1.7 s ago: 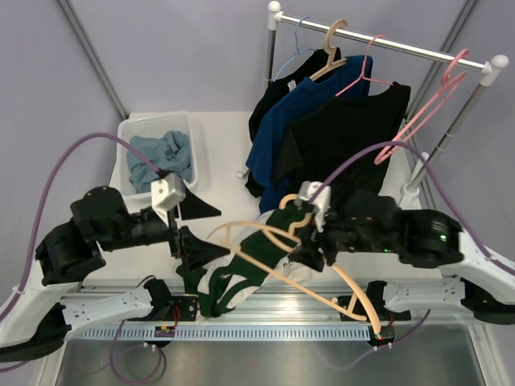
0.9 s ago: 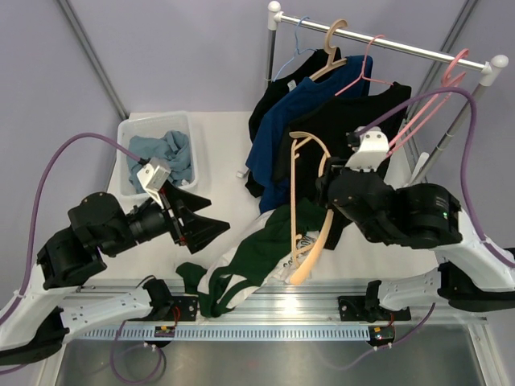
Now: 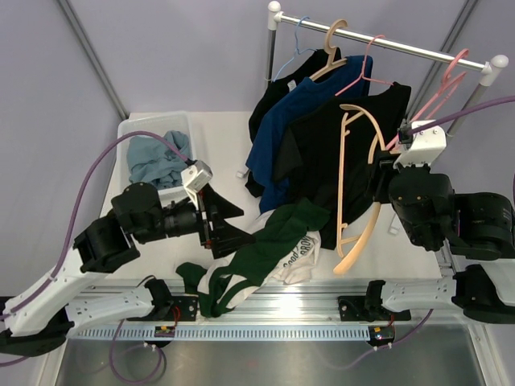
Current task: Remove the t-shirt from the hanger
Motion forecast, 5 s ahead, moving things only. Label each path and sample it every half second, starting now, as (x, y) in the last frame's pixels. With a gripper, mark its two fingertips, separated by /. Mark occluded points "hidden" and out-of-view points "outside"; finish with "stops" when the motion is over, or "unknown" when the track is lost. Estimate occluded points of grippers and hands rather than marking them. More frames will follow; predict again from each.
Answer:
beige plastic hanger: (360, 188) (374, 181) (387, 173) (373, 138) (382, 120) (391, 108) (395, 100) (392, 100) (391, 100) (391, 104) (392, 106)
robot's left gripper: (244, 213)/(256, 238) (260, 214)/(272, 237) (262, 216)/(274, 239) (254, 222)/(262, 248) (242, 227)/(248, 257) (241, 230)/(247, 261) (242, 231)/(249, 262) (241, 236)/(247, 267) (243, 239)/(249, 268) (242, 239)/(247, 269) (240, 235)/(246, 265)
robot's right gripper: (368, 165)/(389, 164) (378, 156)/(400, 154) (391, 148)/(412, 142) (376, 118)/(396, 112) (388, 99)/(409, 95) (389, 87)/(408, 83) (401, 86)/(420, 83) (394, 85)/(412, 82) (394, 84)/(412, 82) (388, 85)/(411, 83) (391, 76)/(432, 76)

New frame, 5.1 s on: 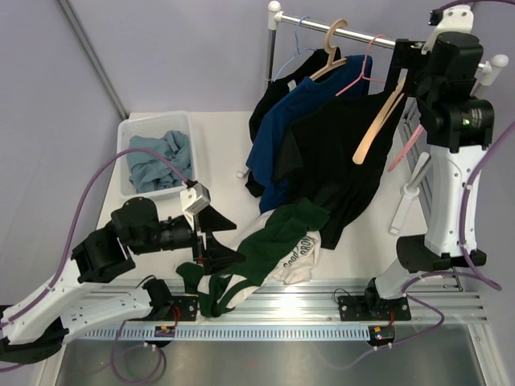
green and white t-shirt: (254, 256) (254, 256) (254, 257) (237, 237) (189, 182) (165, 141) (164, 142) (156, 154) (158, 157) stops
robot's left gripper: (238, 227)/(247, 256) (242, 229)/(265, 246) (252, 244)/(274, 259) (249, 249)/(249, 250) (167, 145)/(168, 145) (159, 95)/(160, 95) (133, 105)/(134, 105) (122, 134)/(122, 134) (152, 139)/(153, 139) (167, 149)/(180, 147) (158, 125)/(182, 121)
robot's right gripper: (397, 72)/(439, 75) (385, 117)/(424, 117) (370, 103)/(406, 98) (371, 121)/(407, 114) (352, 144)/(383, 139) (321, 151)/(349, 144) (278, 182)/(307, 168) (274, 212)/(300, 193) stops

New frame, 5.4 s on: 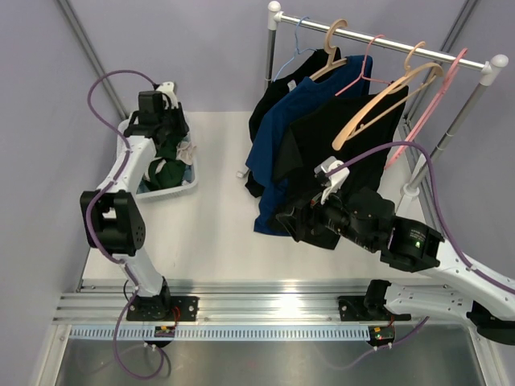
robot's left gripper: (183, 129)/(188, 129) (175, 154)/(178, 154) (164, 146)/(175, 144) (141, 145)/(141, 145) (146, 169)/(152, 167) (143, 128)/(173, 117) (193, 176)/(216, 167) (181, 192)/(204, 180) (172, 191)/(194, 178) (183, 176)/(207, 166) (193, 180)/(217, 174)
robot's right gripper: (278, 215)/(303, 195) (280, 215)/(304, 194) (279, 216)/(303, 196) (280, 216)/(304, 195) (281, 216)/(306, 195) (304, 185)/(336, 176) (330, 99)/(371, 106) (327, 78)/(361, 90) (330, 89)/(358, 102) (336, 91)/(356, 102) (332, 98)/(347, 107)

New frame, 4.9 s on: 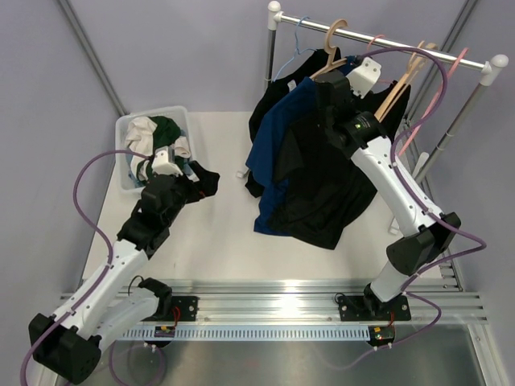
beige plastic hanger: (394, 96) (396, 100) (399, 103) (400, 106) stops
black t-shirt: (335, 165) (337, 168) (339, 171) (339, 180) (340, 209) (337, 246) (312, 253) (297, 252) (290, 249) (286, 251) (266, 251)
thin pink wire hanger: (362, 84) (367, 84) (373, 84) (373, 98) (362, 148) (336, 206) (299, 224) (282, 224) (275, 217) (271, 221) (256, 223)
robot's left gripper: (193, 181)/(217, 174) (195, 184)/(219, 178) (202, 189)/(225, 186) (207, 193)/(230, 194) (217, 186)/(235, 196) (227, 184)/(236, 211) (233, 190)/(233, 226) (272, 197)/(264, 227) (284, 201)/(281, 218) (284, 205)/(284, 206) (271, 196)/(271, 197)
robot's right gripper: (331, 95)/(349, 106) (341, 108)/(342, 108) (356, 105)/(356, 105) (361, 115)/(361, 115) (364, 167)/(364, 167) (348, 229)/(348, 229) (317, 251)/(317, 251) (303, 239)/(303, 239) (296, 233)/(296, 233) (295, 233)/(295, 232) (294, 231)/(300, 209)

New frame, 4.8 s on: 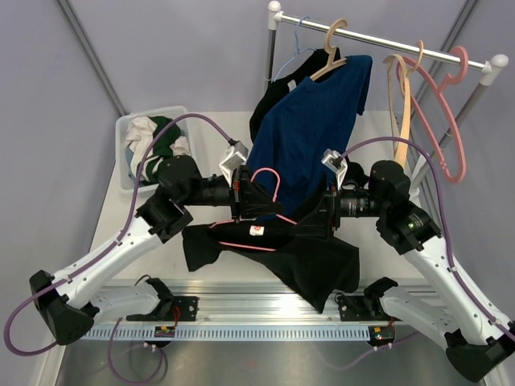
black t-shirt: (283, 252) (247, 250) (230, 250) (226, 250) (220, 249) (219, 247) (219, 237) (221, 227) (223, 226) (223, 227) (230, 225)
thin pink wire hanger: (267, 224) (243, 222) (228, 222) (219, 222) (210, 221) (203, 221) (190, 220) (179, 219) (174, 211) (164, 197) (189, 186)
robot's left gripper: (283, 207)/(283, 208) (252, 194)/(252, 194) (235, 200)/(235, 200) (221, 201)/(221, 201) (213, 201)/(213, 201) (198, 202)/(198, 202) (179, 205)/(180, 206) (168, 210)/(168, 211) (158, 213)/(158, 213) (135, 207)/(135, 207) (164, 190)/(164, 190)
robot's right gripper: (290, 231)/(293, 213) (292, 224)/(304, 204) (293, 218)/(299, 208) (286, 228)/(294, 207) (286, 225)/(291, 207) (290, 204)/(290, 204) (288, 177)/(288, 177) (287, 159)/(287, 159) (286, 159)/(286, 159) (289, 164)/(289, 164) (286, 157)/(286, 157)

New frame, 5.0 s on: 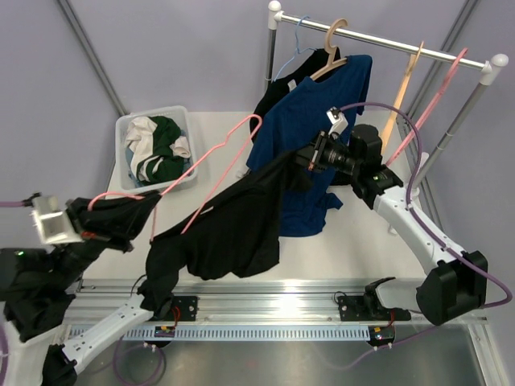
beige plastic hanger: (395, 108) (396, 107) (397, 104) (401, 106) (405, 108) (407, 108) (408, 108) (405, 109) (402, 109) (398, 109) (396, 108)
black t-shirt: (229, 225) (237, 226) (240, 227) (242, 234) (245, 241) stops
thin pink wire hanger: (187, 187) (217, 157) (221, 138) (215, 135) (220, 158) (232, 213) (242, 250) (250, 249) (260, 246) (288, 230) (335, 221)
robot's left gripper: (158, 192)/(158, 192) (213, 152)/(214, 152) (172, 138)/(173, 139) (184, 141)/(184, 142) (204, 157)/(204, 157) (217, 216)/(217, 216) (238, 234)/(238, 235) (243, 232)/(243, 232) (249, 227)/(249, 228) (245, 198)/(249, 227) (206, 180)/(226, 198)
robot's right gripper: (286, 158)/(286, 158) (289, 171)/(289, 171) (295, 183)/(295, 183) (285, 195)/(285, 195) (289, 188)/(311, 184) (328, 161)/(354, 144) (273, 231)/(275, 201) (267, 252)/(267, 229) (270, 245)/(270, 245) (297, 241)/(297, 241) (343, 227)/(343, 227)

